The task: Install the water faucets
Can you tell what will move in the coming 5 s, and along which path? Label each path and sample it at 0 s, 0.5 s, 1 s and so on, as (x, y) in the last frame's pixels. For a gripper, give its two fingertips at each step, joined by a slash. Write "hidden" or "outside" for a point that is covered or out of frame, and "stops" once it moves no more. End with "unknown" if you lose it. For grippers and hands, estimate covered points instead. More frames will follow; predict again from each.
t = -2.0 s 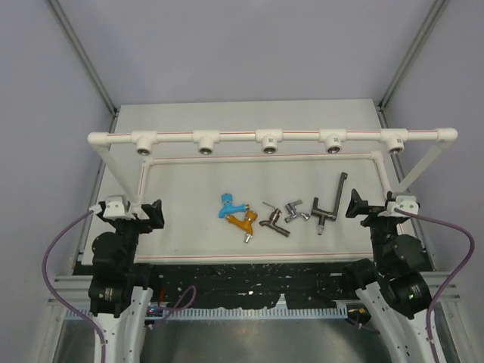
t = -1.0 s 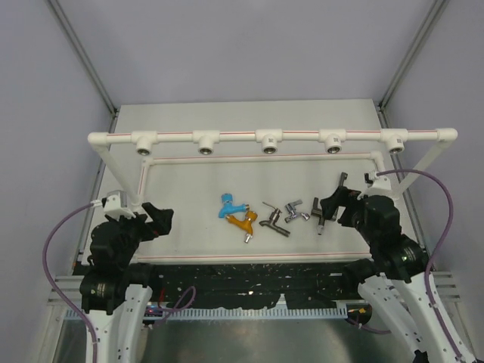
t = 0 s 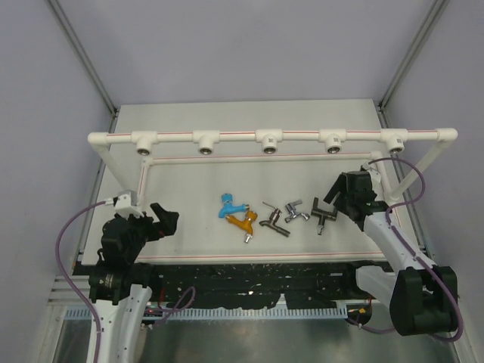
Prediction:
dark long-spout faucet: (330, 206) (330, 206) (328, 205) (301, 215) (273, 228) (258, 238) (242, 232) (203, 218) (193, 226) stops
white pipe frame with sockets: (271, 185) (271, 185) (271, 185) (271, 185) (271, 185) (271, 185) (271, 185) (271, 185) (271, 183) (272, 168) (277, 146)
blue plastic faucet: (231, 206) (231, 206) (231, 206) (231, 206) (231, 206) (231, 206) (231, 206) (231, 206) (231, 206) (231, 204) (228, 190)
orange faucet: (244, 224) (244, 224) (244, 224) (244, 224) (244, 224) (244, 224) (244, 224) (244, 224) (244, 223) (244, 218) (247, 198)
small silver threaded fitting: (320, 230) (319, 230) (312, 226) (299, 245) (287, 263) (279, 267) (267, 258) (233, 233) (222, 240) (222, 240) (224, 237)
robot's left gripper: (153, 217)/(177, 212) (154, 217)/(178, 212) (167, 220)/(189, 215) (192, 218)/(208, 214) (219, 212)/(235, 208) (233, 204)/(247, 197) (231, 200)/(235, 197) (177, 193)/(181, 189) (165, 205)/(170, 200) stops
robot's right gripper: (330, 198)/(350, 210) (332, 201)/(347, 210) (336, 205)/(338, 206) (311, 197)/(315, 197) (273, 225)/(275, 223) (256, 233)/(259, 230) (249, 232)/(257, 221) (252, 252)/(264, 230) (250, 258)/(262, 235) (249, 237)/(264, 217) (244, 204)/(262, 187)

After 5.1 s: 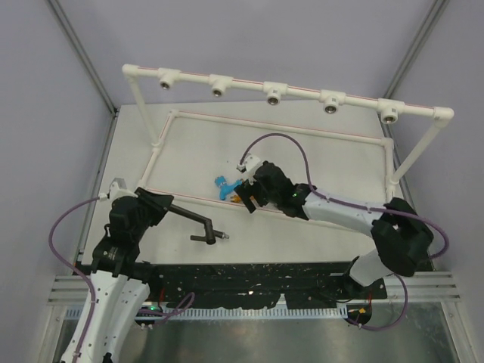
dark long-spout faucet: (195, 223) (197, 208) (199, 208) (198, 208) (194, 203) (190, 198) (179, 198) (165, 191) (181, 181) (199, 193) (207, 202)
small silver threaded fitting: (225, 236) (232, 214) (236, 215) hidden hidden hidden hidden (191, 197) (209, 179) (232, 194) hidden
robot's left gripper: (166, 201)/(170, 196) (162, 193)/(164, 186) (165, 194)/(166, 188) (163, 194)/(165, 187) (159, 188)/(162, 181) (156, 183)/(160, 177) (153, 184)/(157, 177) (128, 174)/(134, 168) (149, 176)/(153, 171) (169, 185)/(173, 182) (174, 189)/(179, 187)
robot's right gripper: (245, 199)/(263, 182) (236, 229)/(247, 203) (226, 223)/(233, 201) (227, 217)/(229, 209) (222, 214)/(225, 206) (221, 210)/(225, 202) (219, 212)/(223, 204) (248, 219)/(256, 210) (239, 222)/(248, 204) (234, 213)/(241, 192) (230, 215)/(232, 203)

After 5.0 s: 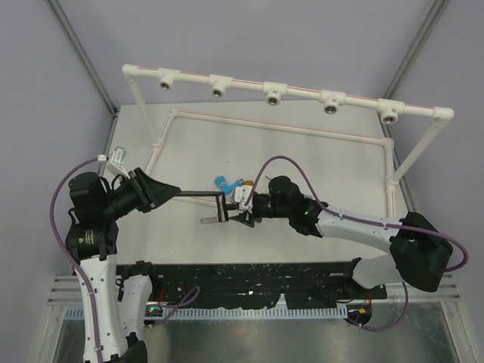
dark long-spout faucet: (206, 202) (208, 206) (197, 190) (196, 183) (203, 189) (205, 195) (209, 199) (224, 196) (230, 191) (229, 188) (227, 192)
small silver threaded fitting: hidden hidden hidden (287, 254) (293, 267) stops
robot's left gripper: (174, 189)/(179, 187) (173, 194)/(176, 189) (167, 189)/(168, 181) (164, 179)/(166, 172) (170, 182)/(171, 176) (172, 185)/(174, 180) (163, 184)/(175, 178) (170, 182)/(193, 202) (187, 183)/(205, 209) (214, 171)/(222, 203) (238, 182)/(236, 210)
robot's right gripper: (230, 216)/(232, 202) (235, 212)/(237, 204) (251, 198)/(260, 187) (243, 205)/(257, 182) (231, 209)/(240, 184) (226, 203)/(230, 185) (229, 215)/(230, 208) (249, 219)/(251, 214) (257, 209)/(259, 204) (257, 210)/(259, 205) (256, 212)/(257, 208)

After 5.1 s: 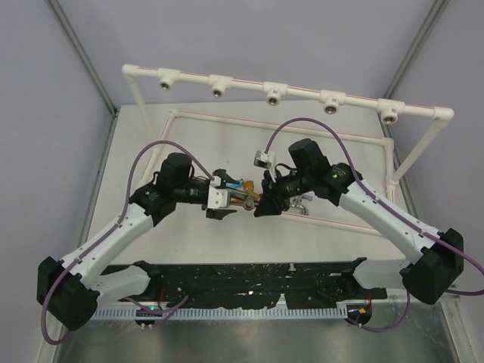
dark long-spout faucet: (227, 193) (225, 195) (225, 200) (221, 212) (220, 211) (220, 211) (221, 205) (223, 203) (225, 203) (225, 202) (221, 203)
robot's left gripper: (239, 185)/(237, 211) (241, 196)/(241, 202) (235, 195)/(238, 202) (232, 213)/(234, 218) (235, 215)/(235, 221) (238, 207)/(239, 221) (242, 195)/(246, 207) (245, 189)/(247, 196) (228, 191)/(229, 191) (229, 188)/(234, 201) (240, 188)/(241, 196)
robot's right gripper: (256, 213)/(257, 208) (256, 212)/(257, 207) (259, 211)/(263, 189) (253, 207)/(253, 189) (249, 203)/(248, 196) (247, 202)/(246, 196) (244, 194)/(244, 188) (242, 190)/(243, 185) (247, 187)/(248, 181) (245, 185)/(246, 180) (240, 187)/(241, 182)

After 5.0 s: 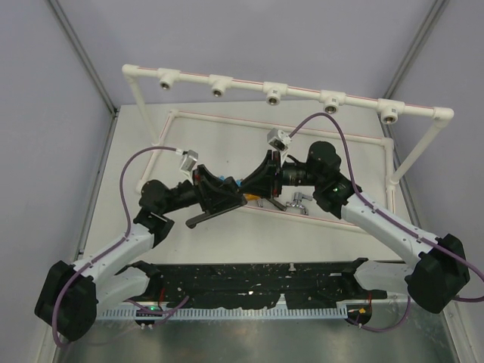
dark long-spout faucet: (221, 203) (220, 201) (219, 200) (204, 204) (183, 211) (177, 216) (175, 215) (172, 197) (166, 168) (159, 149) (154, 135)
white pipe frame with sockets: (278, 142) (278, 142) (278, 142) (278, 142) (278, 142) (278, 144) (278, 154) (280, 160) stops
robot's left gripper: (239, 188)/(241, 196) (241, 188)/(241, 192) (240, 187)/(241, 191) (225, 183)/(227, 186) (197, 195)/(201, 194) (188, 196)/(192, 195) (184, 194)/(189, 192) (179, 181)/(183, 177) (164, 140)/(166, 136) (164, 125)/(164, 120) (155, 115)/(155, 108)
robot's right gripper: (240, 188)/(241, 183) (239, 186)/(240, 181) (238, 185)/(238, 179) (236, 190)/(240, 172) (251, 197)/(263, 182) (258, 219)/(267, 208) (252, 225)/(258, 218) (242, 214)/(252, 197) (278, 135)/(294, 114) (291, 128)/(302, 106) (292, 123)/(296, 114)

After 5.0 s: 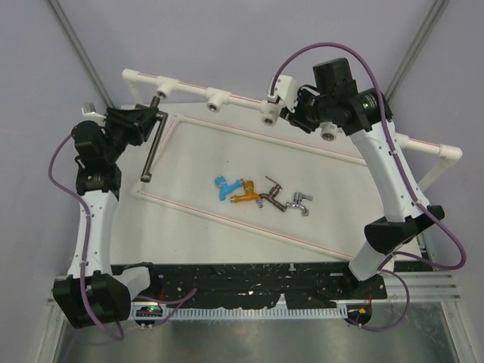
dark long-spout faucet: (154, 135) (151, 134) (152, 133) (151, 130) (151, 129) (151, 129) (151, 129) (151, 128) (150, 128) (148, 127) hidden
robot's left gripper: (155, 114)/(154, 108) (157, 114)/(157, 107) (158, 114)/(158, 107) (158, 109)/(158, 103) (158, 109)/(158, 102) (159, 108)/(160, 102) (159, 108)/(161, 103) (159, 106)/(164, 103) (159, 104)/(166, 105) (159, 102)/(167, 104) (158, 100)/(167, 104)

